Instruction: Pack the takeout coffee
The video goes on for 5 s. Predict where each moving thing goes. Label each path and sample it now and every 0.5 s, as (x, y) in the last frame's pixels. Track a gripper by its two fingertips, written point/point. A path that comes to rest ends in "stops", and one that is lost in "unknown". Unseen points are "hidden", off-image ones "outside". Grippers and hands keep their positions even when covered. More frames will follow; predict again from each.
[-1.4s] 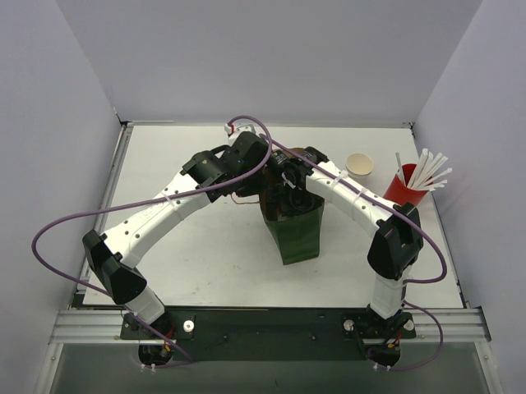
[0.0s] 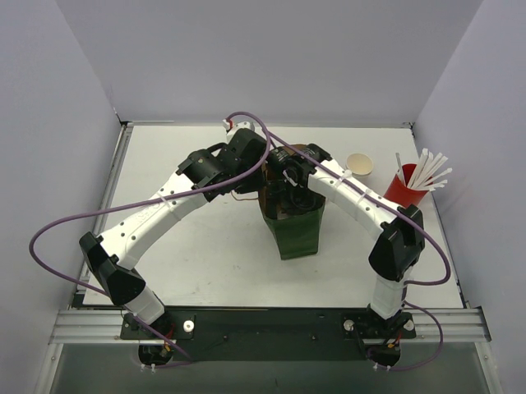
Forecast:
green paper bag: (292, 204) (291, 208) (290, 212) stops
coffee cup with white lid: (290, 222) (289, 227) (288, 231) (288, 235) stops
robot's left gripper: (261, 184)/(261, 184) (262, 184)/(262, 184) (259, 191)/(259, 191) (260, 192)/(260, 192) (260, 192)/(260, 192) (260, 192)/(260, 192) (261, 191)/(261, 191) (259, 189)/(271, 188) (260, 183)/(274, 182) (255, 174)/(270, 172) (252, 172)/(266, 170)
robot's right gripper: (276, 224)/(307, 222) (278, 223)/(309, 222) (270, 216)/(301, 216) (268, 211)/(299, 211) (269, 211)/(300, 212) (272, 208)/(304, 209) (274, 193)/(307, 196) (324, 179)/(359, 188) (370, 183)/(400, 193) (383, 156)/(403, 159) (393, 151)/(408, 152)

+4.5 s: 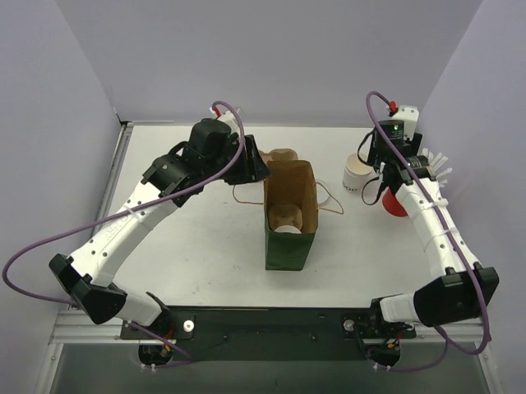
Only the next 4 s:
white wrapped straw: hidden hidden hidden hidden hidden (354, 152) (300, 185) (293, 216) (295, 227)
robot's left gripper: (255, 174)/(270, 172) (252, 171)/(266, 169) (252, 172)/(266, 170) (251, 171)/(265, 169) (250, 170)/(264, 168) (240, 165)/(254, 162) (223, 167)/(237, 164) (212, 184)/(236, 179) (198, 187)/(226, 180)
robot's right gripper: (383, 157)/(403, 161) (392, 151)/(408, 152) (403, 151)/(406, 151) (416, 135)/(418, 136) (417, 119)/(420, 119) (376, 126)/(379, 127) (300, 163)/(302, 163) (277, 168)/(307, 167) (331, 162)/(364, 170)

